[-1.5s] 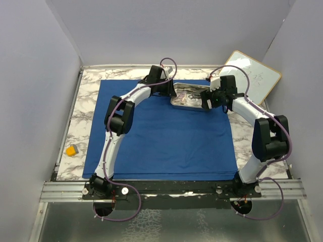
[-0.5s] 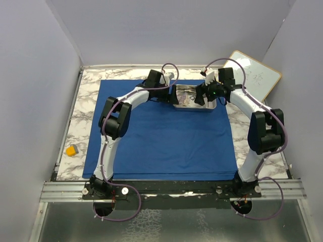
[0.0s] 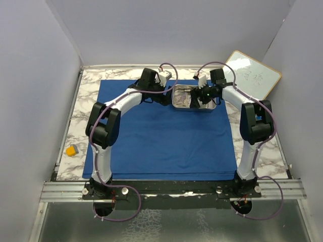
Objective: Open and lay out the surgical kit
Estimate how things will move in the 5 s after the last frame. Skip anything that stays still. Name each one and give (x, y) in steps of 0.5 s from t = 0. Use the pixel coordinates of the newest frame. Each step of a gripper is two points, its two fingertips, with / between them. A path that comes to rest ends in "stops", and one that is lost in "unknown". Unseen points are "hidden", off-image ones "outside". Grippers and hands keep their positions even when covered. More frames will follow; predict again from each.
crumpled white gauze: (201, 101) (201, 101) (200, 101) (200, 100) (200, 100) (200, 101) (198, 98) (198, 94) (203, 106) (206, 125) (206, 130)
robot's left gripper: (161, 97)/(171, 103) (155, 102)/(165, 108) (155, 101)/(165, 107) (156, 101)/(166, 107) (156, 102)/(166, 108) (156, 102)/(166, 109) (156, 102)/(165, 109) (155, 101)/(165, 108) (153, 100)/(163, 106) (150, 100)/(161, 107) (150, 101)/(160, 108)
robot's right gripper: (190, 107)/(200, 100) (188, 104)/(196, 99) (188, 103)/(196, 98) (189, 99)/(197, 94) (189, 104)/(197, 100) (193, 105)/(195, 103) (194, 99)/(195, 98) (197, 91)/(198, 90) (204, 110)/(205, 109) (206, 129)/(207, 129) (206, 132)/(207, 131)

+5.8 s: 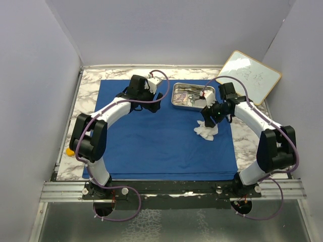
small pink-printed clear packet: (181, 98) (181, 98) (181, 98) (181, 98) (181, 98) (181, 98) (182, 96) (188, 99) (193, 117) (195, 131) (194, 133)
robot's left gripper: (149, 101)/(159, 107) (147, 100)/(158, 107) (144, 97)/(155, 105) (144, 98)/(155, 106) (144, 98)/(155, 106) (144, 99)/(155, 107) (144, 99)/(154, 107) (143, 98)/(154, 106) (139, 96)/(152, 105) (132, 92)/(146, 101) (129, 92)/(143, 101)
robot's right gripper: (206, 125)/(213, 118) (199, 109)/(207, 101) (188, 95)/(196, 89) (177, 98)/(184, 93) (180, 97)/(182, 96) (181, 99)/(183, 97) (183, 95)/(183, 94) (189, 86)/(189, 86) (196, 114)/(197, 113) (197, 129)/(197, 129) (196, 129)/(196, 129)

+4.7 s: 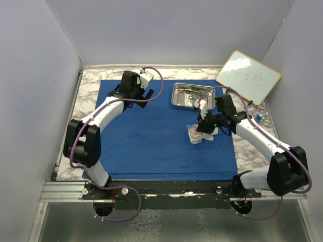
small pink-printed clear packet: (195, 134) (193, 133) (190, 131) (191, 130) stops
robot's left gripper: (131, 91)/(145, 100) (128, 92)/(142, 101) (127, 94)/(142, 103) (129, 94)/(144, 103) (130, 93)/(145, 102) (130, 93)/(145, 102) (130, 93)/(145, 102) (130, 91)/(144, 102) (132, 93)/(146, 104) (134, 96)/(147, 107) (135, 96)/(148, 107)
robot's right gripper: (197, 130)/(197, 129) (196, 130)/(196, 129) (193, 127)/(193, 126) (190, 125)/(190, 125) (193, 126)/(193, 125) (193, 127)/(195, 126) (189, 118)/(194, 112) (186, 97)/(192, 91) (183, 96)/(188, 91) (182, 97)/(187, 93) (184, 96)/(186, 95)

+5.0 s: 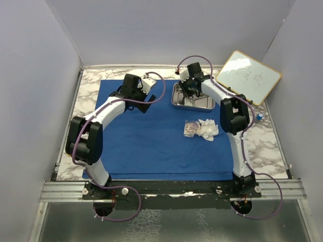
long white sealed packet: (189, 98) (188, 98) (187, 98) (187, 98) (187, 98) (187, 98) (186, 98) (185, 97) (188, 94) (194, 114) (191, 130)
robot's left gripper: (135, 97)/(148, 107) (135, 97)/(148, 108) (135, 98)/(148, 108) (135, 98)/(148, 108) (135, 98)/(148, 108) (135, 98)/(148, 108) (135, 98)/(148, 108) (135, 98)/(148, 108) (135, 97)/(147, 108) (123, 91)/(138, 100) (119, 96)/(133, 104)
robot's right gripper: (185, 96)/(186, 95) (180, 98)/(181, 98) (180, 95)/(182, 94) (180, 95)/(185, 91) (181, 98)/(185, 95) (182, 96)/(183, 95) (179, 96)/(180, 96) (179, 93)/(180, 92) (181, 87)/(182, 86) (186, 108)/(187, 108) (186, 121)/(186, 121)

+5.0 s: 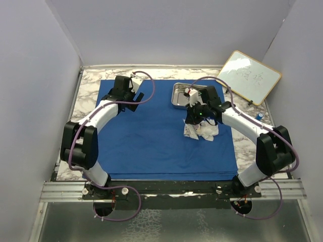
long white sealed packet: (191, 130) (191, 132) (191, 135) (192, 138) (191, 140) stops
robot's right gripper: (186, 122)/(186, 121) (184, 126)/(184, 125) (183, 131)/(183, 130) (182, 137)/(182, 136) (181, 140)/(181, 140) (182, 143)/(181, 142) (183, 145)/(181, 142) (180, 141)/(177, 133) (182, 118)/(184, 109) (191, 93)/(197, 86) (190, 92)/(196, 87)

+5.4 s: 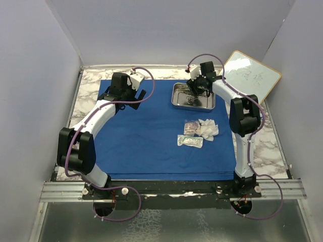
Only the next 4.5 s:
thin metal instrument: (195, 91) (195, 92) (195, 92) (194, 92) (192, 92) (186, 101) (170, 127) (166, 134) (165, 135) (164, 133)
robot's left gripper: (124, 93)/(138, 102) (125, 94)/(139, 103) (125, 95)/(139, 104) (125, 95)/(140, 104) (126, 95)/(140, 104) (122, 95)/(137, 102) (115, 93)/(131, 99) (114, 96)/(130, 101) stops
robot's right gripper: (191, 94)/(197, 89) (193, 94)/(196, 90) (194, 93)/(195, 92) (192, 94)/(193, 93) (190, 92)/(191, 92) (185, 99)/(186, 98) (166, 131)/(165, 130) (161, 137)/(160, 136) (163, 138)/(162, 137) (164, 139)/(159, 133)

